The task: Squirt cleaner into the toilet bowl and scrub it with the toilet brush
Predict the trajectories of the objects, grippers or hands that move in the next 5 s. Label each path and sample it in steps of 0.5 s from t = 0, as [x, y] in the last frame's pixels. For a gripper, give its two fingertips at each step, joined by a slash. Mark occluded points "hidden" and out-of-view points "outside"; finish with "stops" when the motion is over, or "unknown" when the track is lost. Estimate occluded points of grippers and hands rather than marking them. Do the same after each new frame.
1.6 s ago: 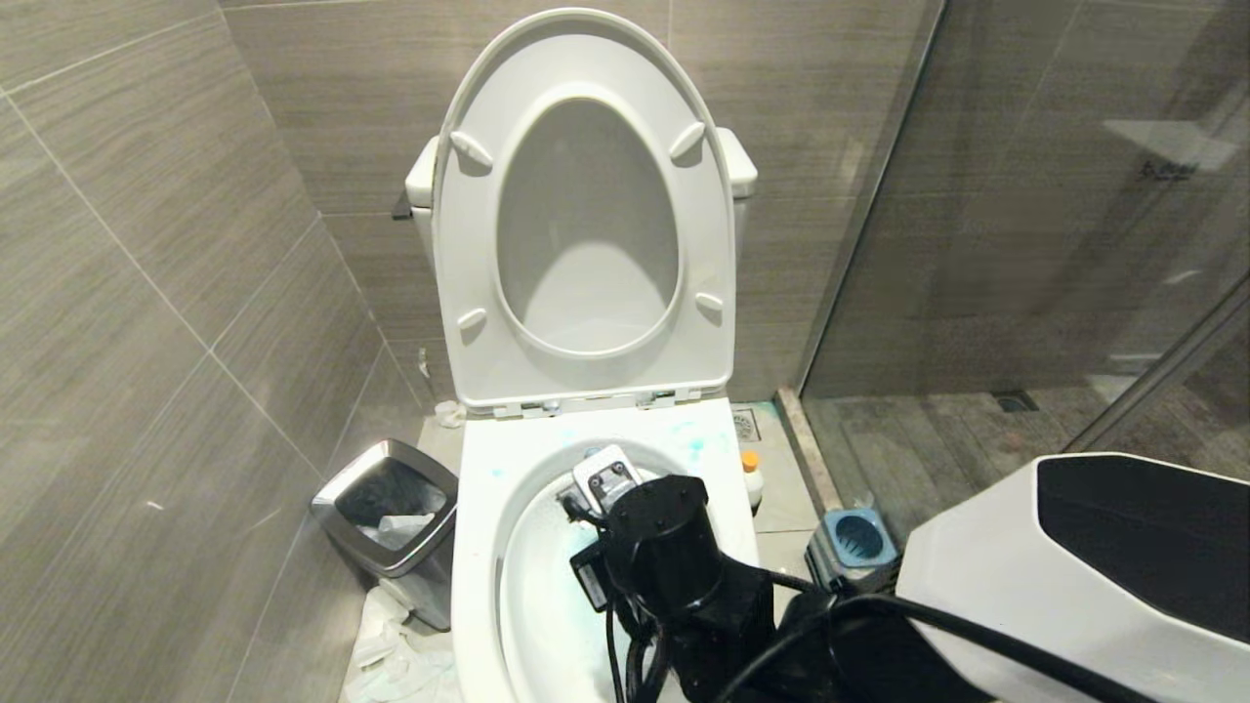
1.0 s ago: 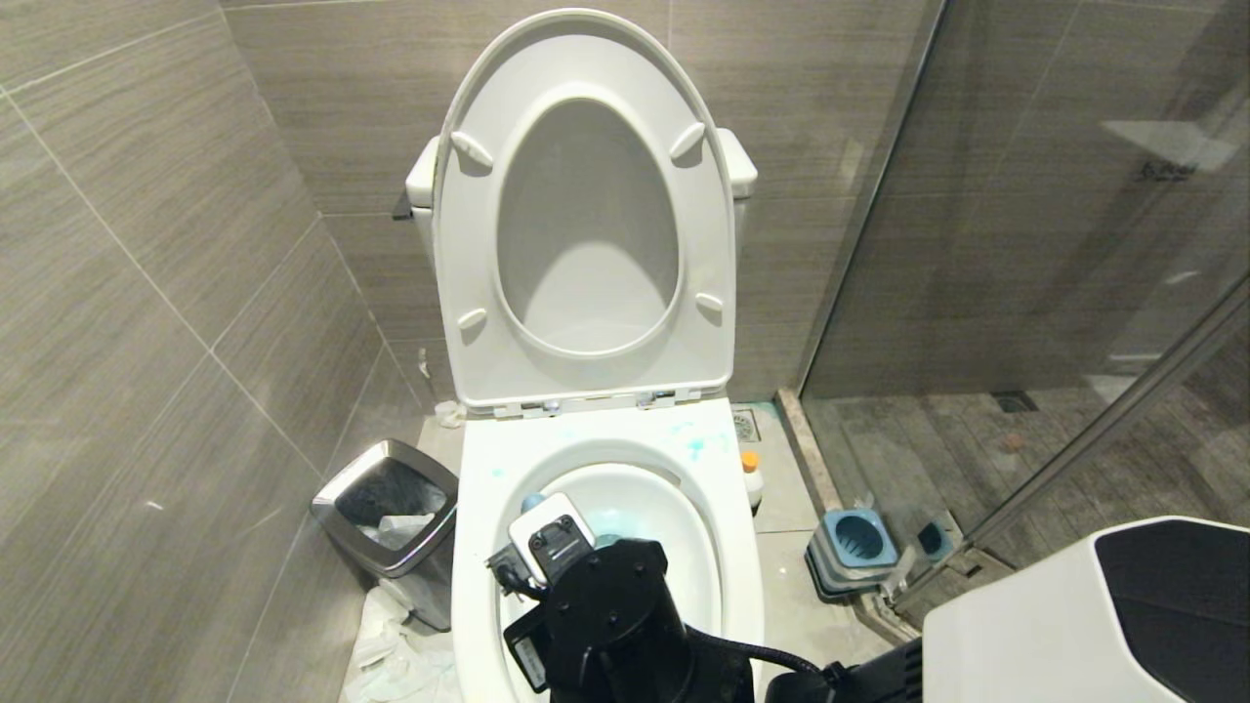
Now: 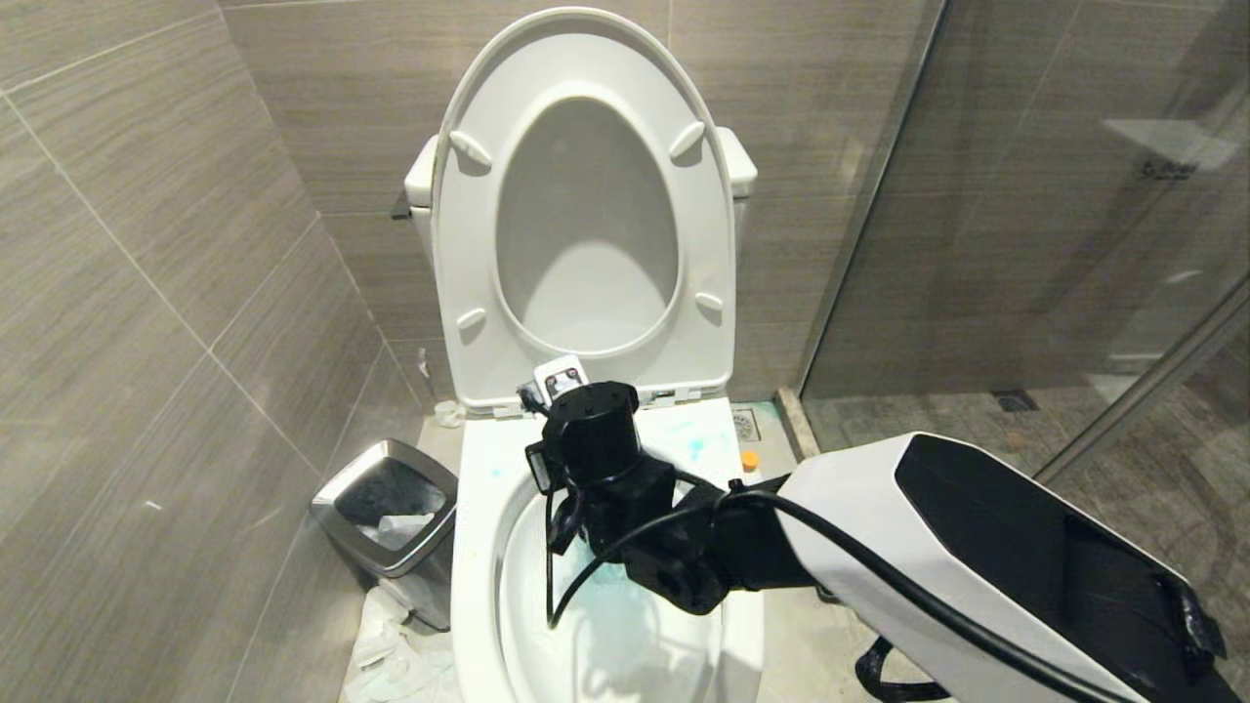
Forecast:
blue toilet brush with black bristles: [582, 488] [586, 498] [590, 503] [590, 498] [584, 505] [581, 477] [580, 435] [582, 369] [593, 360] [603, 360] [664, 345]
robot's right gripper: [562, 416]/[574, 411] [580, 417]/[592, 413] [582, 449]/[593, 445] [580, 432]/[592, 428] [579, 459]/[590, 454] [543, 413]/[557, 407] [561, 360]/[579, 353] [558, 304]/[577, 297] [574, 302]/[593, 295] [578, 305]/[596, 297] [637, 282]/[655, 275]

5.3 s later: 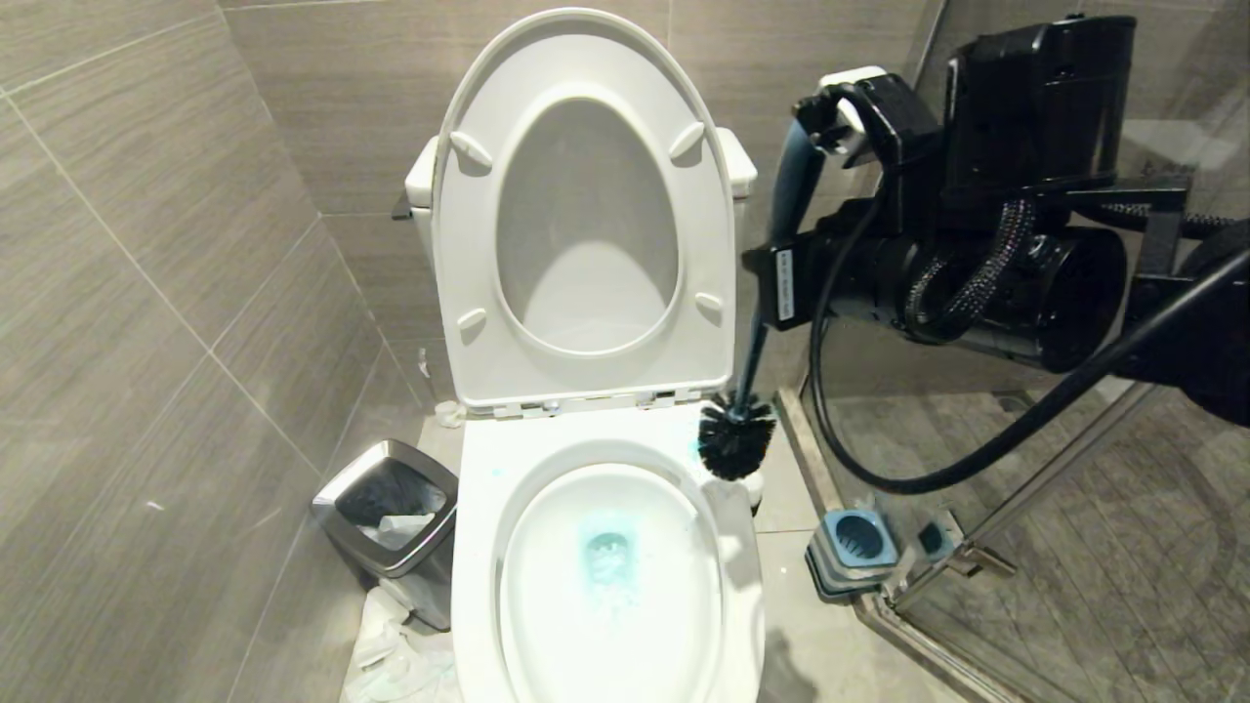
blue toilet brush with black bristles: [766, 318] [869, 357] [942, 394] [929, 427] [916, 453] [902, 460] [889, 468] [881, 475] [878, 481] stops
robot's right gripper: [754, 253]/[771, 248] [916, 266]/[931, 263] [945, 344]/[960, 342] [929, 376]/[942, 375] [919, 401]/[931, 400] [905, 408]/[917, 407] [892, 414]/[903, 413] [887, 432]/[898, 431] [885, 444]/[895, 443] stops

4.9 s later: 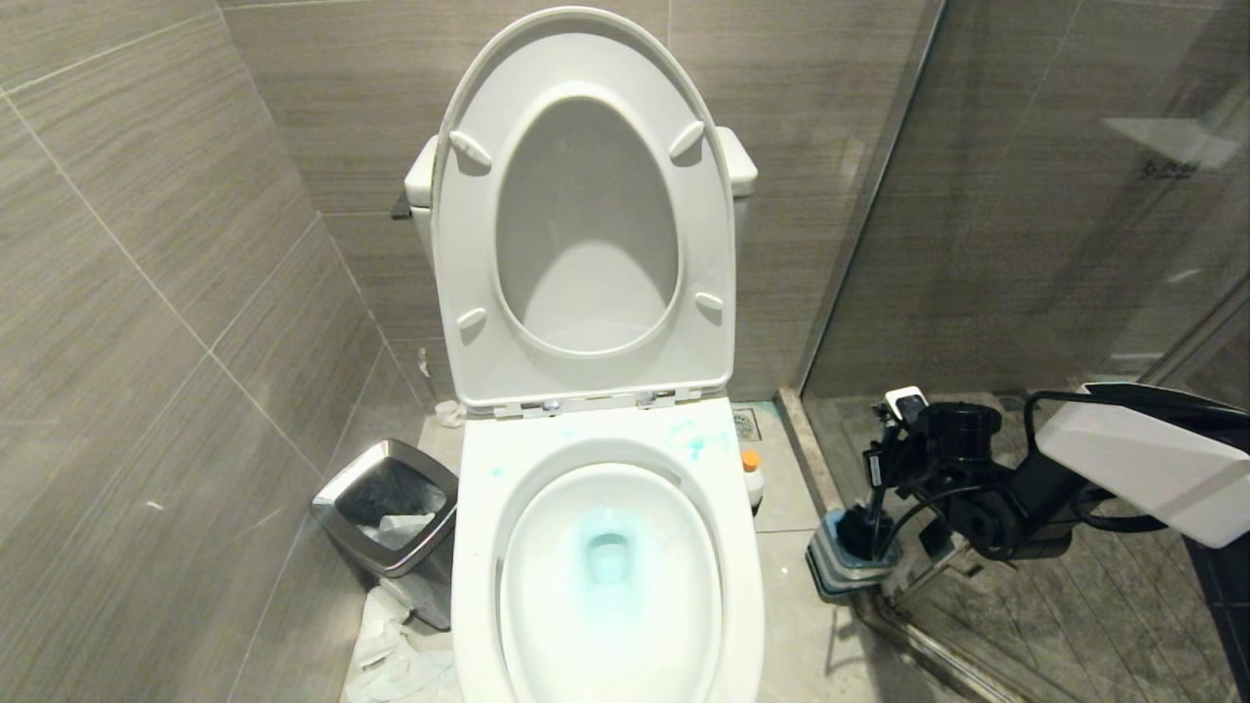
robot's right gripper: [884, 448]/[894, 446] [885, 449]/[895, 447] [889, 445]/[900, 442] [876, 460]/[922, 446] [893, 504]/[958, 483] [936, 461]/[995, 445] [1018, 413]/[1020, 412] [1126, 392]/[1128, 392] [1217, 432]/[1220, 432] outside outside

